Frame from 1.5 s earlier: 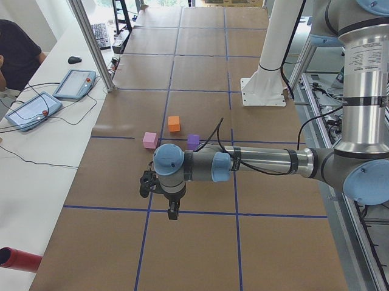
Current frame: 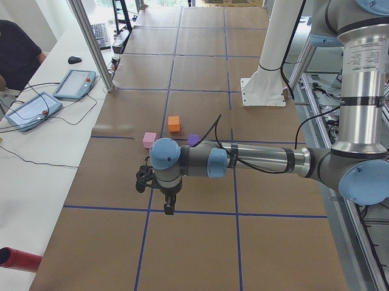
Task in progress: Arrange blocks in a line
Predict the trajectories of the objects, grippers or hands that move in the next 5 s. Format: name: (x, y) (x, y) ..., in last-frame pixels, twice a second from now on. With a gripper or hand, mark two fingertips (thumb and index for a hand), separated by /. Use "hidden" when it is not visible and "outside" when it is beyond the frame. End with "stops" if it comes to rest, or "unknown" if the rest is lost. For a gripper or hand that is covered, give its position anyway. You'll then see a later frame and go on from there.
black robot gripper: (169, 214)/(171, 201) (167, 186)/(169, 175) (165, 158)/(167, 149) (163, 131)/(165, 124) (169, 124)/(170, 117) (170, 124)/(171, 117) (171, 125)/(172, 118) (171, 126)/(173, 119) stops

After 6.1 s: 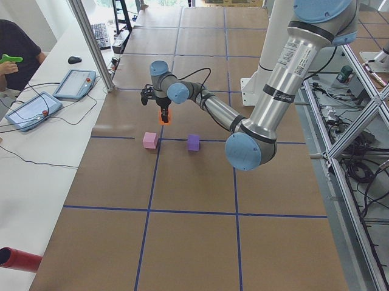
orange block: (165, 117) (166, 125) (167, 134) (168, 141) (170, 141) stops
green-handled tool: (9, 59) (11, 62) (12, 65) (14, 68) (12, 64) (8, 57) (4, 52) (9, 56) (13, 60) stops
black robot gripper: (165, 122)/(166, 115) (165, 130)/(167, 123) (166, 139)/(167, 131) (167, 147)/(168, 139) (168, 147)/(169, 139) (169, 147)/(170, 139) (169, 148)/(171, 139) (169, 147)/(170, 138) (168, 146)/(169, 138) (166, 148)/(167, 139) (160, 156)/(161, 147)
person's hand: (12, 62)/(18, 66) (12, 64)/(17, 69) (11, 66)/(16, 71) (10, 67)/(15, 73) (10, 66)/(15, 71) (10, 61)/(16, 65) (7, 56)/(11, 60) (10, 59)/(15, 64) (12, 63)/(18, 68) stops

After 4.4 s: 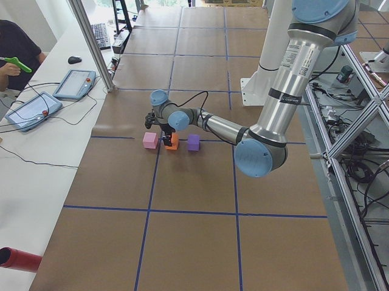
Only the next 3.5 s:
green-handled tool: (16, 63) (15, 62) (13, 62) (12, 61) (11, 61) (9, 58) (11, 57) (16, 62)
black robot gripper: (168, 145)/(169, 137) (161, 154)/(163, 145) (155, 162)/(156, 153) (153, 175)/(155, 165) (159, 194)/(161, 183) (163, 210)/(164, 198) (165, 215)/(167, 202) (170, 215)/(171, 202)

